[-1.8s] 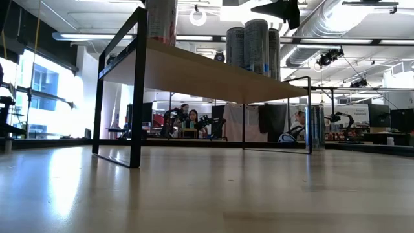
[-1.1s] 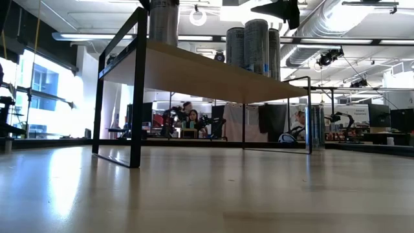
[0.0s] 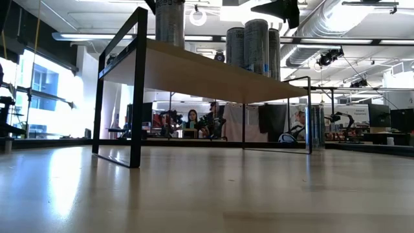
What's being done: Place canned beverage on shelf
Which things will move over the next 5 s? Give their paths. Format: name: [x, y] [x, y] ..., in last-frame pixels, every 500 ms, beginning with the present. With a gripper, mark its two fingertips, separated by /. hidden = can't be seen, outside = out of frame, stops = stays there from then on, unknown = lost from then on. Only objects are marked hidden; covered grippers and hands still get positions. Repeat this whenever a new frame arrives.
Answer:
robot's left gripper: [157, 6]/outside [157, 7]/outside [154, 4]/outside outside outside outside outside [173, 0]/outside [175, 10]/outside [171, 12]/outside [169, 12]/outside

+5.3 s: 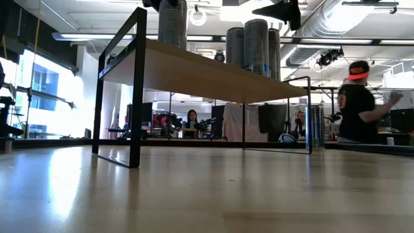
slim silver can with red band: [173, 26] [187, 32] [200, 38] [212, 43] [217, 44] [218, 44] stops
robot's left gripper: [169, 13]/outside [184, 12]/[189, 0] [200, 27]/[206, 18] [208, 30]/[215, 21] [213, 29]/[221, 20] [215, 30]/[222, 21] [214, 31]/[222, 22] [214, 31]/[222, 21] [215, 30]/[225, 19] [214, 31]/[225, 18] [214, 22]/outside

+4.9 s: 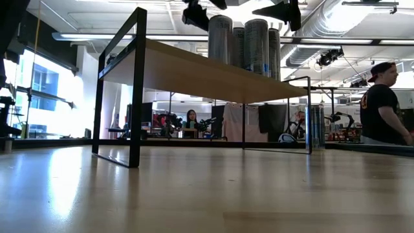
robot's left gripper: [214, 28]/[224, 6] outside outside outside outside outside outside outside outside outside outside
robot's right gripper: outside/[251, 11] outside/[250, 11] outside [222, 34]/[222, 34] [215, 57]/[215, 57] [215, 60]/[215, 60] [210, 59]/[210, 59] [232, 35]/[232, 35] [247, 33]/[247, 33] [232, 31]/[232, 31] [230, 31]/[230, 31]

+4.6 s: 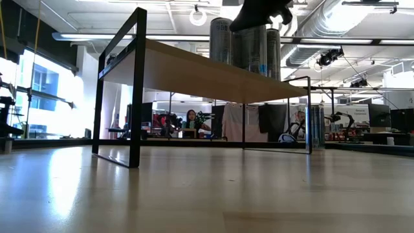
robot's right gripper: [232, 29]/[232, 29] [230, 31]/[230, 31] [229, 32]/[229, 32] [228, 31]/[228, 31] [225, 34]/[225, 34] [226, 26]/[226, 26] outside outside outside outside outside

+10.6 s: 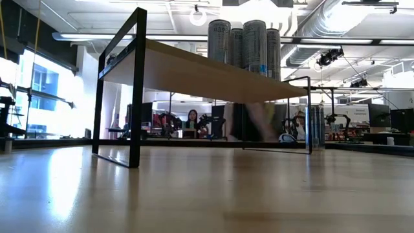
slim silver can with red band: hidden hidden hidden hidden hidden hidden [240, 25] [249, 30] [250, 31] stops
robot's right gripper: outside outside outside outside outside outside outside outside/[258, 12] outside/[258, 15] stops

